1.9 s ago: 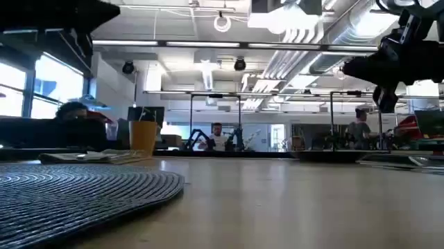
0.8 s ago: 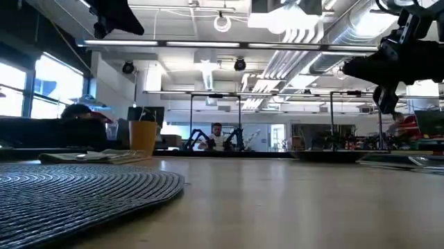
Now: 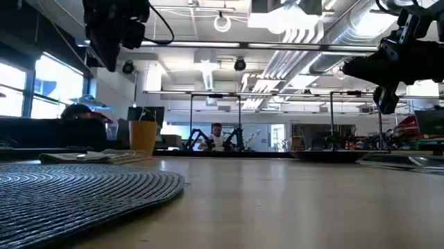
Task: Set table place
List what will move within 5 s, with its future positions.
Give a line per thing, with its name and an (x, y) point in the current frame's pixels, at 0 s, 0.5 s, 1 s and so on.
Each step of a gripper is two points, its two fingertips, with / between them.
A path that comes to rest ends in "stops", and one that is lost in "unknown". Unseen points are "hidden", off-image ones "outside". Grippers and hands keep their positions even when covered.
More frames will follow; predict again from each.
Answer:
round woven placemat: (49, 195) (49, 195) (49, 195) (49, 195) (49, 195) (49, 195) (49, 195) (49, 195) (49, 195) (51, 195) (72, 194)
left gripper: (114, 71)/(111, 71) (94, 47)/(91, 47) (49, 94)/(46, 94) (14, 100)/(11, 100) (21, 128)/(18, 128) (56, 91)/(54, 91) (78, 69)/(75, 69) outside outside outside outside

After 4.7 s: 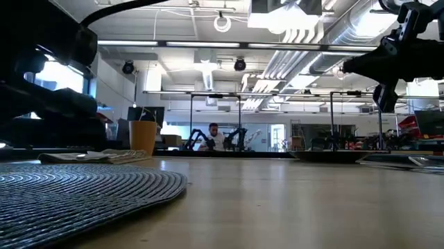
round woven placemat: (52, 195) (85, 193) (118, 191) (125, 190) (124, 190) (147, 190) (207, 186) (231, 177) (234, 174) stops
folded cloth napkin: (94, 158) (106, 157) (117, 156) stops
left gripper: outside outside (201, 155)/(197, 156) (134, 157)/(129, 158) (94, 158)/(88, 158) (114, 171)/(109, 171) (174, 171)/(169, 171) (201, 168)/(197, 168) (206, 167)/(202, 167) (217, 137)/(214, 137) (192, 76)/(189, 76)
right gripper: (343, 65)/(343, 69) (343, 64)/(343, 68) (343, 63)/(343, 67) (343, 61)/(343, 66) (343, 60)/(343, 64) (343, 59)/(343, 63) (342, 59)/(343, 63) (342, 58)/(343, 62) (341, 56)/(342, 60) (341, 52)/(342, 56) (341, 51)/(342, 55)

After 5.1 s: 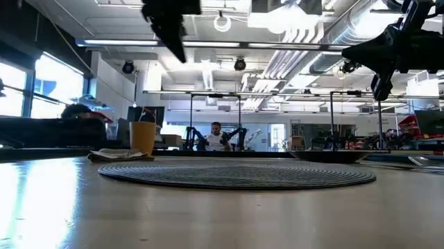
folded cloth napkin: (119, 156) (119, 156) (119, 156) (119, 156) (119, 156) (119, 156) (119, 156) (119, 156) (119, 156) (104, 158) (80, 159)
left gripper: (185, 62)/(182, 62) (145, 83)/(142, 83) (129, 93)/(126, 93) (122, 110)/(119, 110) (120, 127)/(117, 127) (120, 134)/(117, 134) (109, 144)/(105, 144) (113, 150)/(109, 150) (117, 156)/(113, 156) (102, 157)/(97, 157) (80, 157)/(74, 157)
right gripper: (341, 51)/(342, 55) (343, 37)/(344, 41) outside outside outside outside outside outside outside outside outside

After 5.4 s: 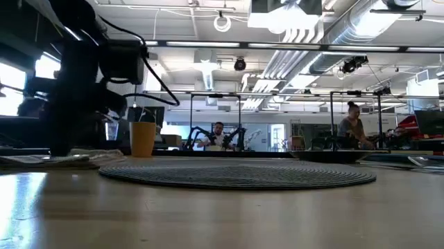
folded cloth napkin: (61, 160) (36, 162) (26, 163) (32, 163) (36, 163) stops
left gripper: (62, 156)/(55, 156) (11, 157)/(3, 157) (0, 158)/(0, 158) (9, 158)/(4, 158) (20, 156)/(11, 156) (44, 140)/(38, 140) (115, 94)/(112, 94) (96, 105)/(93, 105) (91, 118)/(88, 118) (102, 127)/(99, 127) (94, 143)/(89, 143)

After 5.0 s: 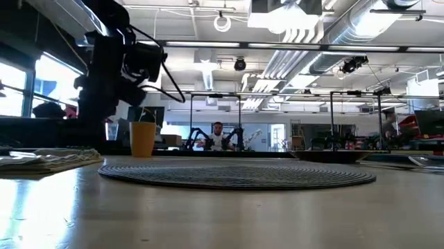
folded cloth napkin: (38, 163) (38, 163) (38, 163) (38, 163) (42, 163) (44, 162) (45, 162) (48, 162) stops
left gripper: (94, 143)/(89, 143) (98, 147)/(92, 147) (96, 151)/(87, 151) (93, 153)/(87, 153) (99, 154)/(95, 154) (104, 154)/(100, 154) (109, 155)/(105, 155) (111, 158)/(107, 158) (121, 157)/(116, 156) (123, 151)/(111, 144) (167, 107)/(163, 103)

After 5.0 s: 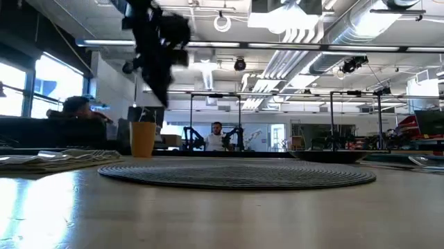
orange cup: (142, 139) (142, 139) (142, 139) (142, 139) (142, 139) (142, 139) (142, 139) (142, 139) (142, 139) (138, 139) (137, 106)
left gripper: (167, 107)/(163, 103) (189, 19)/(185, 19) (167, 54)/(156, 48) (158, 95)/(147, 80) (152, 100)/(141, 85) (150, 104)/(141, 87) (142, 122)/(136, 107) (150, 127)/(141, 115) (150, 129)/(143, 120) (142, 130)/(139, 125) (138, 95)/(136, 91)

